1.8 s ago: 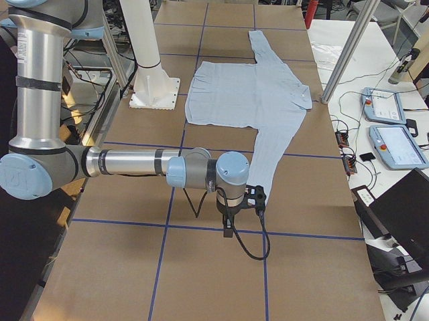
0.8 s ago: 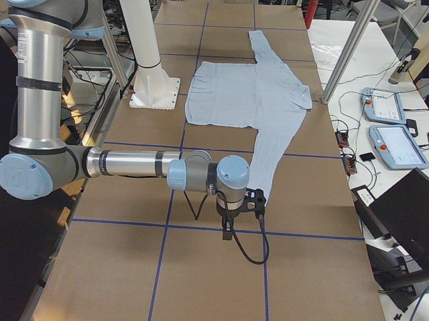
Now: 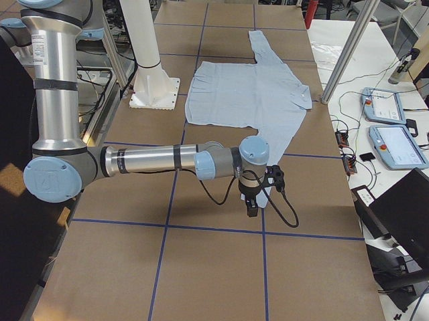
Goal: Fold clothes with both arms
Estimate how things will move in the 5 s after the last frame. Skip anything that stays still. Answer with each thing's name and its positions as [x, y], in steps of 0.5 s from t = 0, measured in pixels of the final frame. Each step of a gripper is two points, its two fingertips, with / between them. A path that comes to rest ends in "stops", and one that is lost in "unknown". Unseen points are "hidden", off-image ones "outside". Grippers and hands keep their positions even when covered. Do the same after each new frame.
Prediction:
robot's right gripper: [245, 192]/[250, 214] [250, 187]/[255, 206] [248, 184]/[254, 202] [249, 187]/[254, 204] [249, 188]/[254, 204] [250, 190]/[253, 202] [250, 191]/[253, 202] [249, 192]/[252, 203] [248, 193]/[251, 204] [249, 197]/[250, 201] [249, 199]/[249, 200]

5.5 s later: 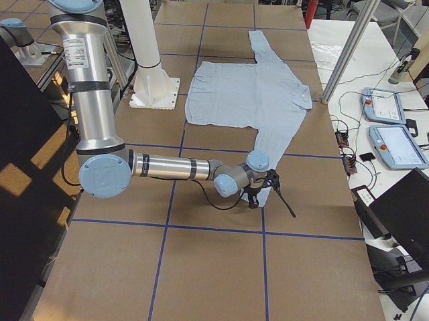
light blue long-sleeved shirt: [252, 104] [252, 104] [252, 104] [252, 104] [252, 104] [252, 104] [251, 100] [250, 97] [249, 94] stops
robot's right gripper: [248, 193]/[251, 205] [248, 192]/[251, 206] [247, 193]/[250, 206] [248, 196]/[249, 204] [249, 199]/[249, 200] [252, 192]/[252, 193] [259, 161]/[259, 161] [271, 108]/[272, 109] [279, 74]/[279, 75] [277, 68]/[277, 69] [270, 72]/[270, 72]

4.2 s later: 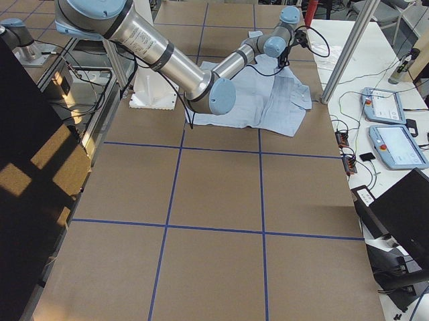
robot's left gripper: outside outside outside outside outside/[250, 2] [250, 14]/[252, 18] [249, 21]/[252, 26] [250, 24]/[253, 29] [250, 27]/[253, 33] stops
robot's right gripper: [279, 68]/[279, 68] [274, 72]/[274, 72] [266, 70]/[268, 72] [262, 62]/[268, 71] [263, 60]/[268, 70] [265, 59]/[268, 70] [269, 64]/[271, 75] [266, 70]/[269, 81] stops

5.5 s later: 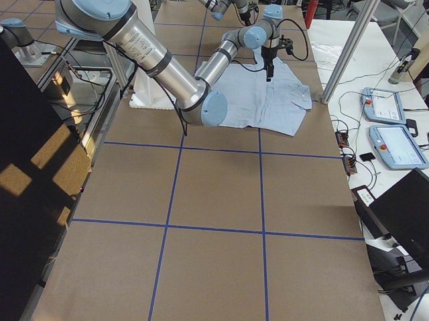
robot's left gripper: [249, 31]/[251, 34] [250, 32]/[251, 34] [252, 33]/[252, 33] [256, 30]/[256, 30] [271, 28]/[271, 28] [283, 44]/[284, 45] [280, 67]/[281, 67] [271, 80]/[271, 80] [263, 95]/[263, 95] [258, 95]/[264, 97] [264, 86]/[271, 88]
robot's right gripper: [265, 70]/[268, 81] [265, 70]/[268, 81] [265, 71]/[268, 83] [263, 75]/[265, 87] [259, 90]/[261, 101] [255, 111]/[258, 123] [254, 121]/[258, 135] [254, 120]/[258, 134] [254, 120]/[258, 134] [254, 119]/[258, 133] [254, 116]/[258, 130]

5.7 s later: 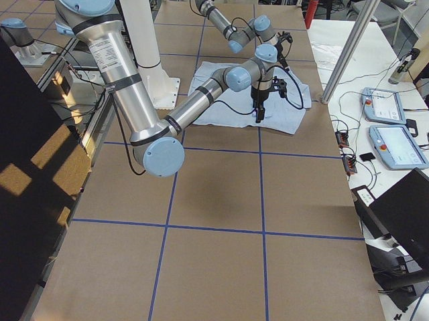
robot's left gripper: [285, 66]/[288, 72] [286, 64]/[289, 71] [284, 65]/[286, 72] [283, 68]/[284, 73] [283, 71]/[283, 73] [285, 68]/[285, 68] [284, 62]/[284, 62] [284, 59]/[284, 59] [286, 52]/[287, 58] [268, 46]/[268, 52] [247, 35]/[247, 40]
robot's right gripper: [255, 108]/[258, 122] [254, 108]/[257, 122] [253, 109]/[256, 123] [253, 109]/[256, 123] [253, 109]/[256, 123] [253, 108]/[256, 122] [253, 108]/[256, 122] [253, 109]/[256, 122] [253, 109]/[256, 123] [247, 104]/[249, 118] [229, 103]/[229, 117]

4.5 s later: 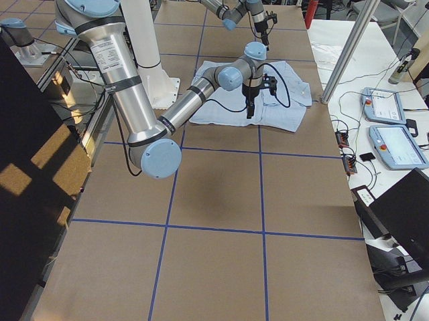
robot's left gripper: [268, 46]/[268, 52] [247, 35]/[247, 40] [230, 43]/[232, 47] [222, 51]/[225, 54] stops
robot's right gripper: [248, 104]/[249, 118] [229, 103]/[229, 117] [212, 104]/[210, 117] [200, 108]/[198, 120] [197, 113]/[196, 124] [196, 116]/[195, 125] [196, 119]/[195, 127] stops

